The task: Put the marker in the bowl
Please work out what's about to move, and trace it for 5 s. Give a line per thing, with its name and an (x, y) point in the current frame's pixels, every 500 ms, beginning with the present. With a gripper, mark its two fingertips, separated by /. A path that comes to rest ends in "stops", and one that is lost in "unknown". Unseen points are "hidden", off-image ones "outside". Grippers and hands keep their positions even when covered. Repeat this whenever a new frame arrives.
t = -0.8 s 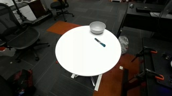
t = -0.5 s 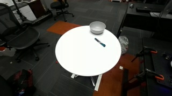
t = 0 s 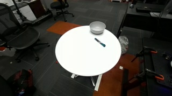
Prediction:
gripper: outside/(134, 3) (134, 8)/(129, 13) (127, 20)/(120, 25) (120, 29)/(113, 34) (114, 34)/(107, 39) (109, 36)/(102, 41) (107, 38)/(100, 42) (106, 39)/(99, 43) (103, 40)/(99, 43) (101, 42)/(99, 42) (100, 41)/(98, 42)

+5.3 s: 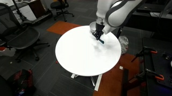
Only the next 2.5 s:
teal marker: (98, 39) (99, 28) (98, 21) (97, 20) (97, 24) (97, 27)
gripper: (99, 38)/(97, 39) (100, 27)/(98, 28) (98, 19)/(97, 20) (98, 19)/(96, 20) (98, 22)/(97, 23) (99, 22)/(95, 24)

